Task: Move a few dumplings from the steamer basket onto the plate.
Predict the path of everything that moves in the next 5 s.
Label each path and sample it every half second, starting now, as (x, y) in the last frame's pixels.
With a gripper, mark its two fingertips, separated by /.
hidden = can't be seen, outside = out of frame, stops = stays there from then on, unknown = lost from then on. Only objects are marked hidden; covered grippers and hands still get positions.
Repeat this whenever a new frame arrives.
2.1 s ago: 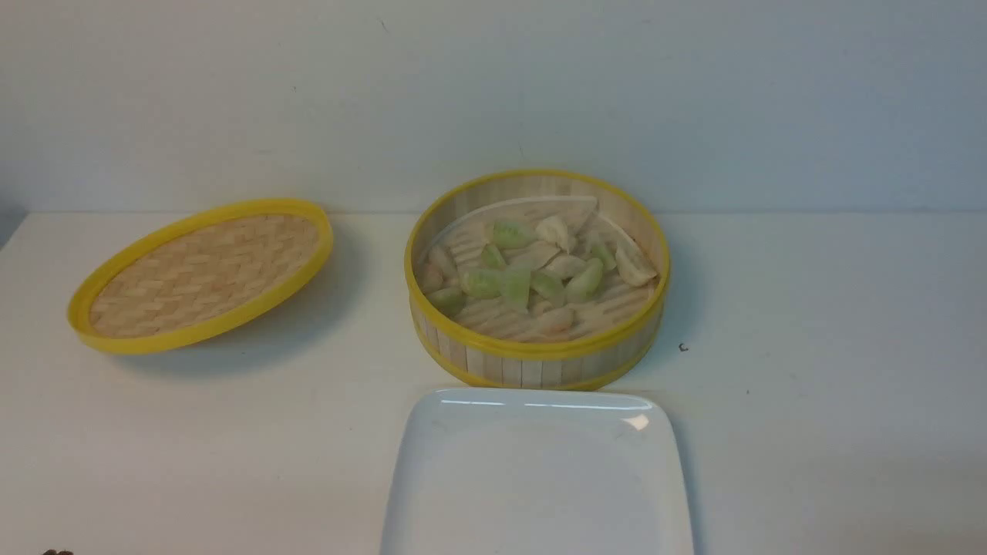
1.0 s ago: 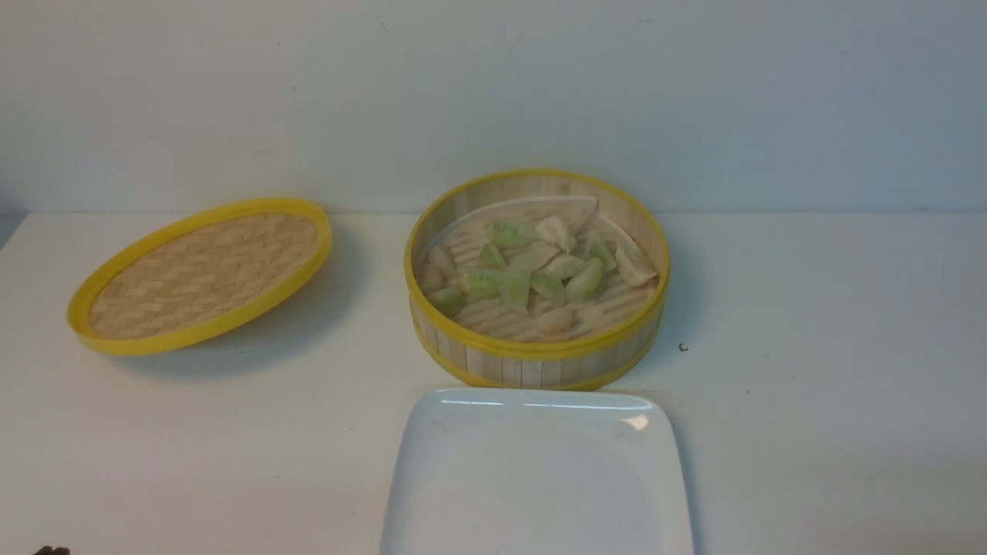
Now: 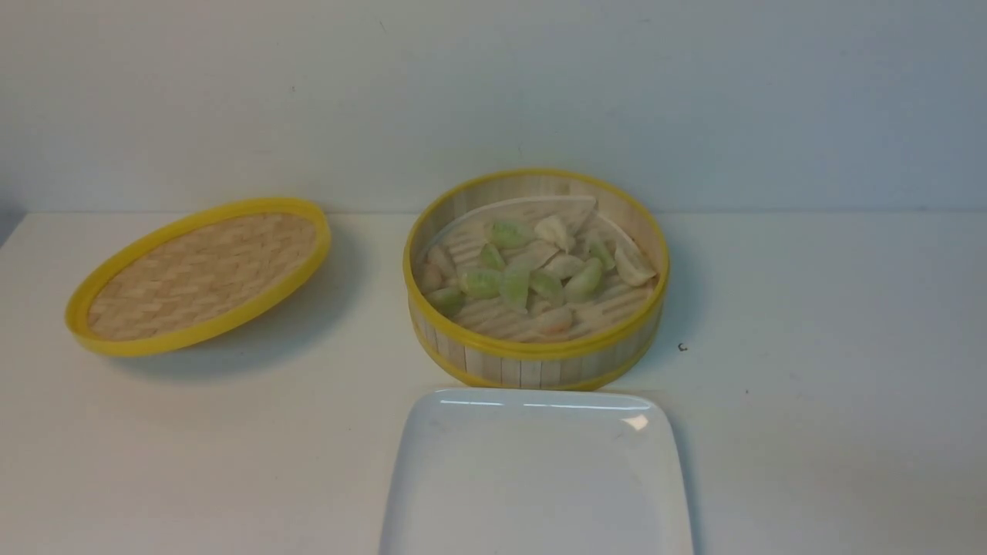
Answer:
green dumpling: (515, 287) (515, 287) (515, 287) (515, 287) (515, 287) (522, 282) (523, 281) (522, 282) (520, 283) (511, 276) (490, 273)
robot's left gripper: outside (177, 350)/(177, 350) (402, 306)/(402, 306) (480, 267)/(486, 269) (490, 275)/(527, 283) (504, 279)/(525, 283) (510, 240)/(510, 240) (494, 277)/(523, 281) (510, 281)/(546, 280) (525, 279)/(531, 279) (483, 214)/(489, 216)
robot's right gripper: outside outside outside (984, 404)/(984, 404) (982, 404)/(982, 404) stops

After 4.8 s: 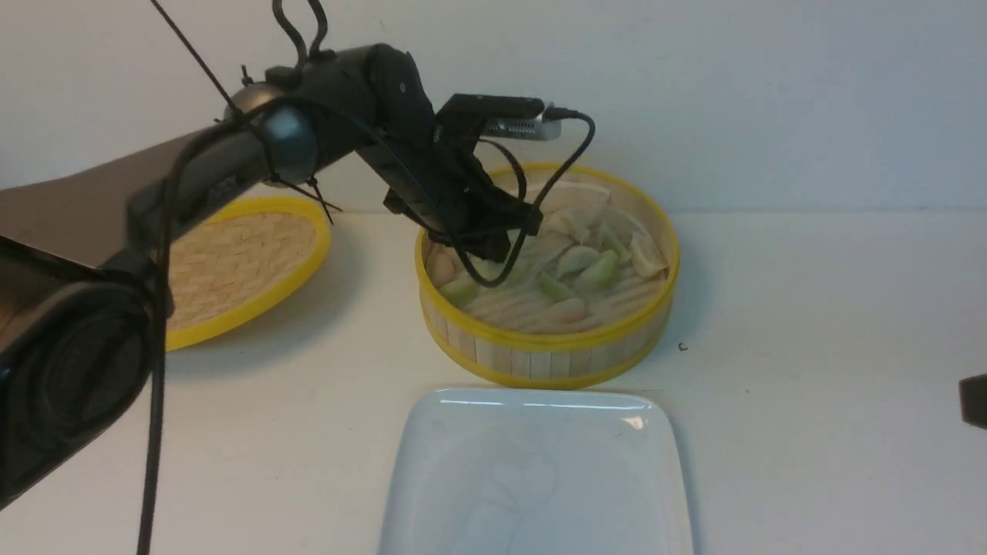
green dumpling: (500, 267) (475, 282) (498, 470) (497, 495) stops
pale pink dumpling: (568, 311) (568, 311) (568, 311) (568, 311) (568, 311) (568, 311) (575, 292) (589, 259) (602, 227) (599, 340) (578, 453)
robot's left gripper: (495, 250)/(501, 252) (458, 228)/(465, 230) (489, 451)/(494, 455) (475, 434)/(515, 464) (431, 247)/(431, 247) (237, 283)/(237, 283) (111, 290)/(111, 290) (101, 297)/(101, 297) (100, 298)/(100, 298) (105, 290)/(105, 290) (95, 277)/(95, 277)
robot's right gripper: (977, 402)/(977, 402) (971, 401)/(971, 401) (963, 398)/(963, 398) (946, 369)/(946, 369) (734, 246)/(734, 245) (594, 251)/(622, 237) (540, 320)/(580, 294) (554, 315)/(580, 300) (577, 246)/(608, 229) (588, 261)/(623, 246) (547, 483)/(578, 462)

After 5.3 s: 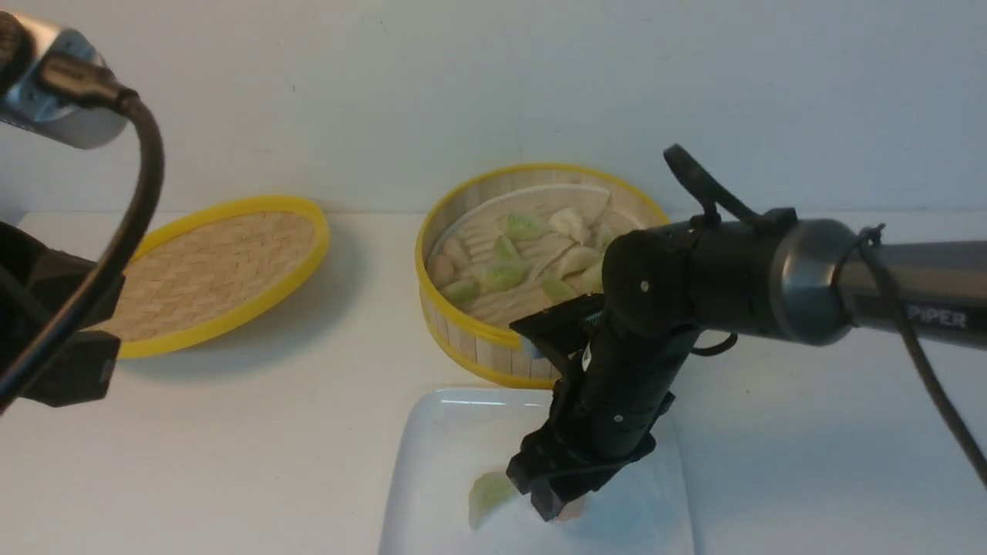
green dumpling: (557, 290) hidden (557, 290) (557, 290) (566, 243) (608, 239) (628, 391) (613, 459) (601, 475) stops
robot's left gripper: (101, 290)/(101, 290) (113, 306)/(113, 306) (99, 328)/(99, 328) (98, 342)/(98, 342) (91, 348)/(91, 348) (71, 345)/(71, 345) (71, 345)/(71, 345) (71, 345)/(71, 345) (79, 330)/(79, 330) (135, 235)/(135, 235) (150, 145)/(150, 145)
robot's right gripper: (545, 505)/(583, 482) (517, 326)/(573, 292) (508, 272)/(557, 244) (534, 293)/(557, 280) (558, 293)/(571, 285) (572, 160)/(590, 153) (614, 415)/(629, 408) (584, 469)/(610, 454) (620, 344)/(648, 329) outside outside

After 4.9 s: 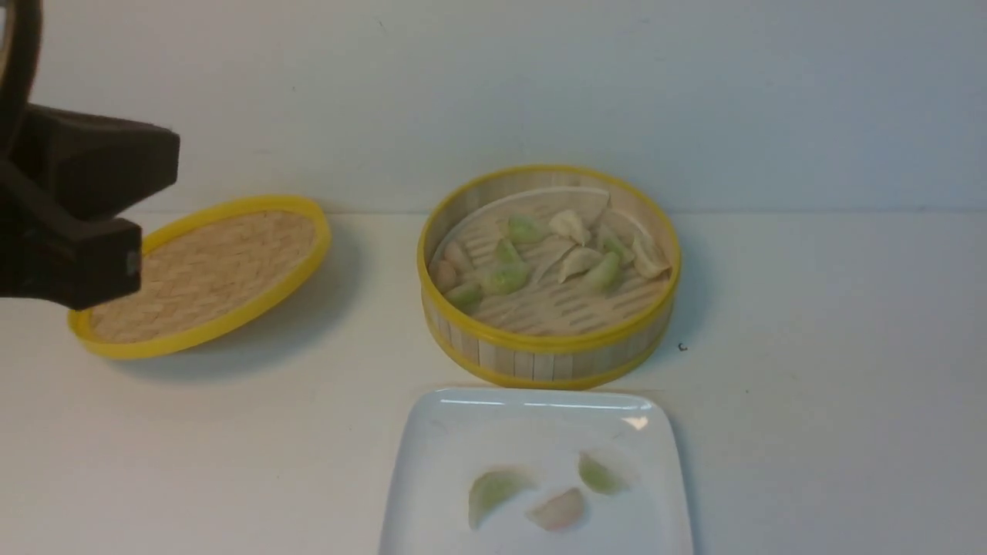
robot's left gripper: (158, 151)/(158, 151) (11, 189)/(11, 189) (48, 356)/(48, 356) (51, 386)/(51, 386) (49, 524)/(49, 524) outside stops

